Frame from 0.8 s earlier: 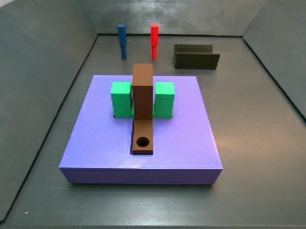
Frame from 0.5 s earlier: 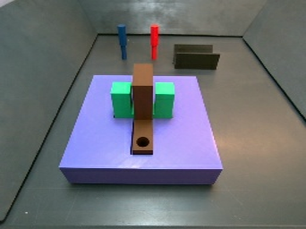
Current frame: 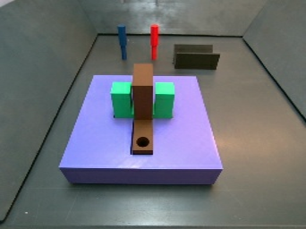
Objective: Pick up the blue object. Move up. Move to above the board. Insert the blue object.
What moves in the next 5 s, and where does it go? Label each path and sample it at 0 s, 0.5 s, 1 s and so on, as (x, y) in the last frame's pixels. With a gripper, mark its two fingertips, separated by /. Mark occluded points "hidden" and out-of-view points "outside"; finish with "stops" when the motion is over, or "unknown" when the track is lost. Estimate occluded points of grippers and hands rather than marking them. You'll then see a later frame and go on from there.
blue peg: (122, 41) (122, 41) (122, 41) (122, 41) (122, 41) (121, 41) (120, 41) (120, 39) (120, 35) (120, 32) hidden
gripper: (155, 4)/(123, 2) (141, 11)/(109, 9) (136, 21)/(106, 18) (136, 28)/(107, 26) (136, 35)/(108, 33) (134, 36)/(106, 34) (125, 36)/(112, 35) (127, 33)/(114, 32) (128, 31)/(115, 30) (125, 15)/(112, 14) outside

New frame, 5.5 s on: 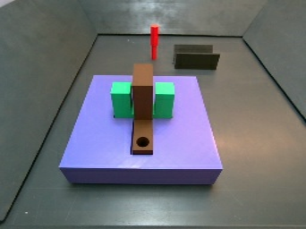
blue peg: hidden hidden hidden hidden (152, 38) (147, 82) (148, 102) (145, 114) (144, 121) (144, 128) (143, 132)
gripper: outside outside outside outside (173, 32)/(137, 31) (163, 73)/(130, 71) (164, 96)/(133, 94) (160, 109)/(131, 107) (160, 122)/(133, 120) (156, 129)/(130, 127) (155, 130)/(129, 128)

